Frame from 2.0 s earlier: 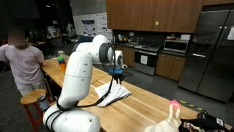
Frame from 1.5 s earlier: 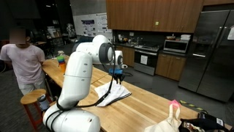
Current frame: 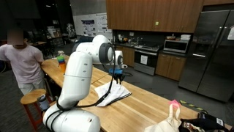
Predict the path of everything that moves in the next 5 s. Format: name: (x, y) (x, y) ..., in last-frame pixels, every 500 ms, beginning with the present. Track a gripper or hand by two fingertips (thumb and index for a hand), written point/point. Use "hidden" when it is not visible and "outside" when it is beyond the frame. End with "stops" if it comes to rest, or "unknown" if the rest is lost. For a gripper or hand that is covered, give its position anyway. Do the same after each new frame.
gripper: (121, 84)/(118, 84) (121, 84)/(118, 84) (121, 84)/(118, 84) (121, 84)/(118, 84) (121, 84)/(118, 84) (121, 84)/(117, 83) (125, 79)/(118, 75) (123, 80)/(117, 76) (115, 84)/(109, 81) (113, 85)/(106, 82) (113, 85)/(106, 82)

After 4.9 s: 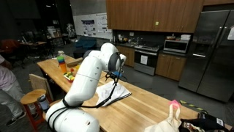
human hand: outside (19, 84)/(22, 85) outside (11, 78)/(12, 80) outside outside outside (0, 87)/(2, 88) (1, 82)/(1, 85) outside outside

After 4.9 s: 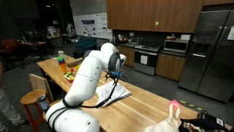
gripper: (113, 85)/(106, 82) (113, 85)/(106, 82) (113, 85)/(106, 82) (113, 85)/(106, 82) (113, 85)/(106, 82) (115, 84)/(109, 79) (116, 84)/(111, 79) (121, 87)/(115, 84) stops

